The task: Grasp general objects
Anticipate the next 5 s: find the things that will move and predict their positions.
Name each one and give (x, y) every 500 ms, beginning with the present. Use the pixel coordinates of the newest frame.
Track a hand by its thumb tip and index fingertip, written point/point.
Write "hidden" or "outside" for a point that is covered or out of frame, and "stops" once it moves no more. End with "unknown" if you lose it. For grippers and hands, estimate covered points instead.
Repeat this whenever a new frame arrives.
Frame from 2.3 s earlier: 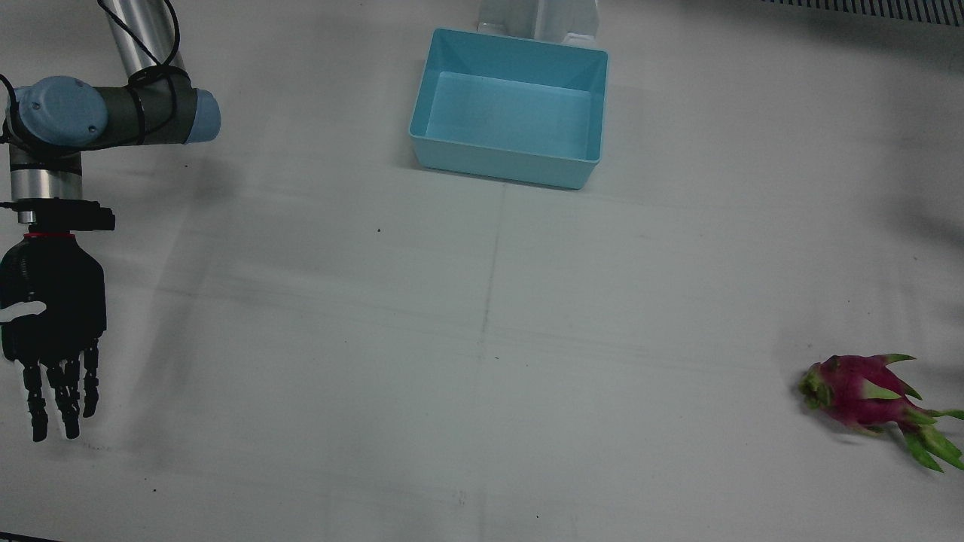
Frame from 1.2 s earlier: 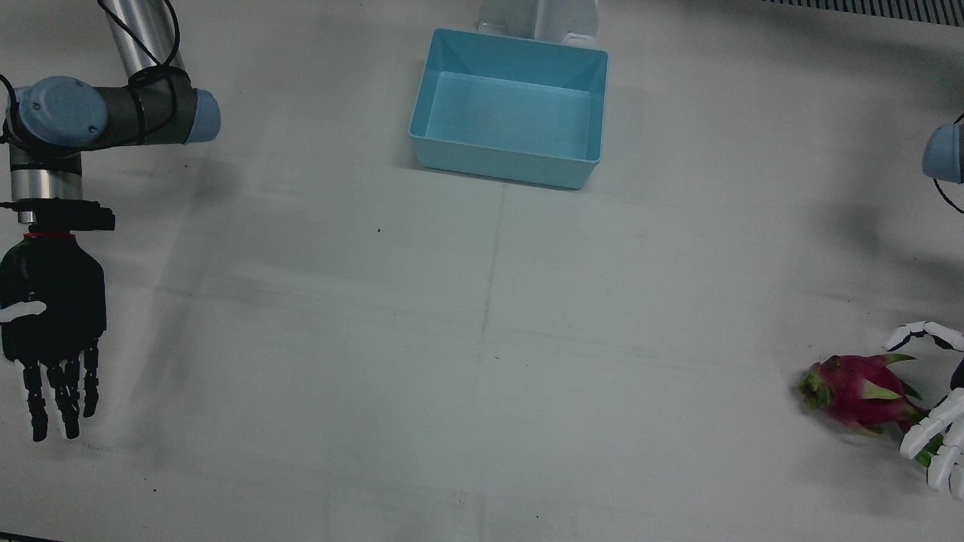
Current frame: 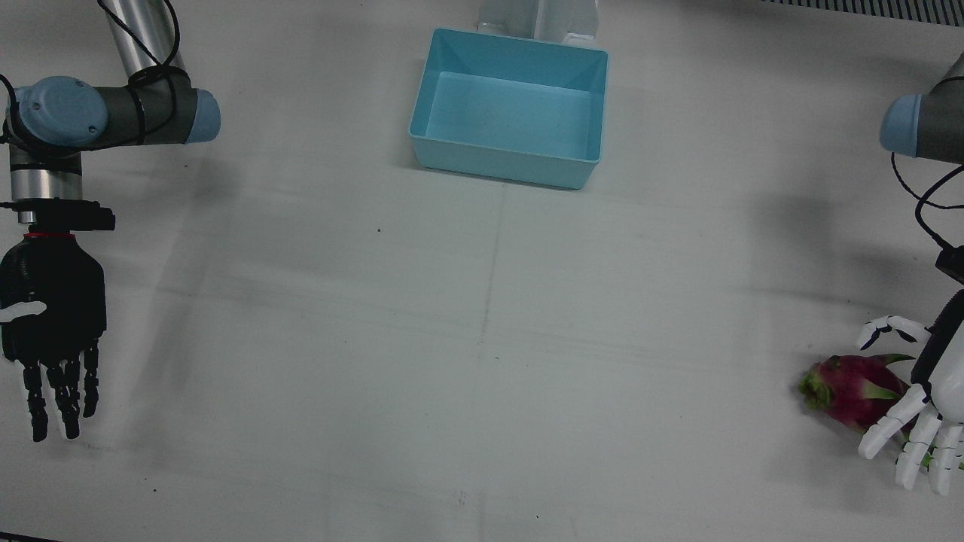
right white robot hand: (860, 345)/(865, 455) (851, 333)/(857, 455) (841, 321)/(850, 456) (840, 323)/(852, 458) (839, 325)/(855, 459) (839, 328)/(856, 460) (838, 336)/(852, 459) (836, 343)/(847, 458) (835, 352)/(841, 461) (834, 361)/(835, 468) (832, 363)/(834, 463)

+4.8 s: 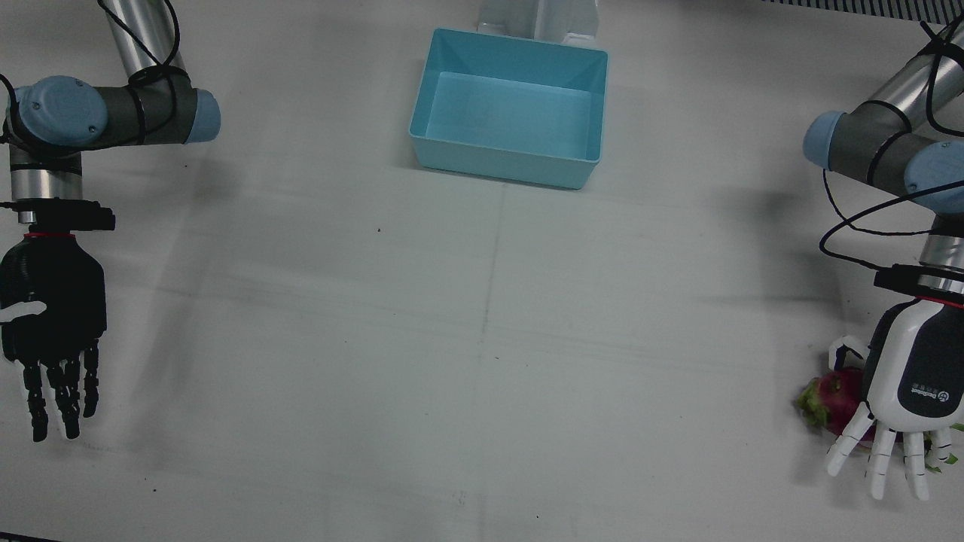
pink dragon fruit: (863, 408) (862, 400) (860, 392) (858, 382) (850, 352) (840, 316) (826, 267) (812, 217) (763, 173) (701, 131) (648, 100)
right white robot hand: (833, 366)/(831, 471) (831, 360)/(836, 455) (829, 353)/(841, 438) (826, 345)/(844, 420) (818, 314)/(833, 390) (815, 278)/(820, 352) (826, 228)/(804, 290) (838, 178)/(789, 227) (797, 141)/(735, 177) (739, 108)/(670, 130) (685, 82)/(612, 98)

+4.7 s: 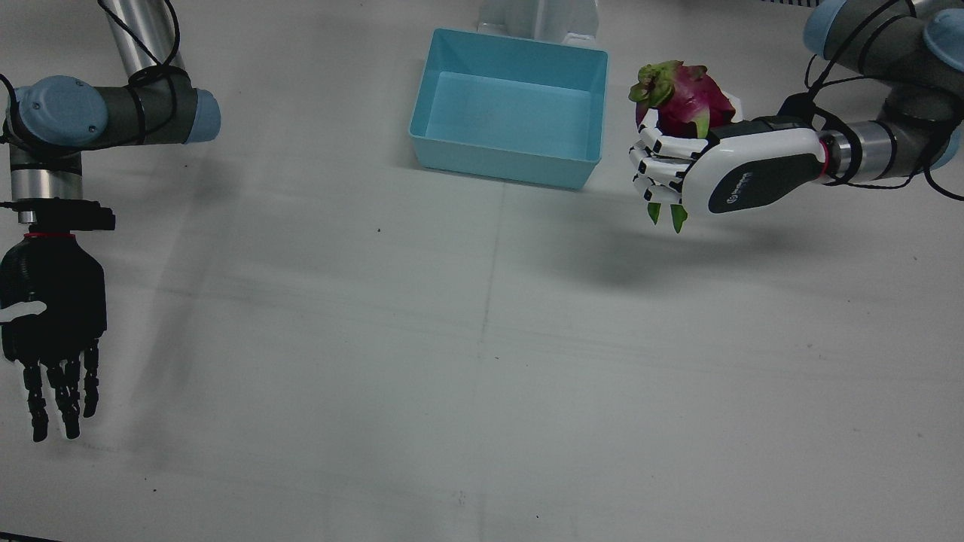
pink dragon fruit: (682, 117) (633, 92) (583, 67) (555, 52) (535, 40) (516, 46) (496, 62) (477, 78) (485, 80) (494, 83) (500, 84)
right white robot hand: (721, 98)/(649, 116) (669, 75)/(596, 89) (616, 52)/(542, 63) (586, 37)/(511, 46) (566, 25)/(490, 32) (547, 25)/(469, 33) (530, 31)/(450, 43) (513, 37)/(430, 52) (566, 86)/(491, 111) (622, 137)/(555, 172) (663, 173)/(601, 215)

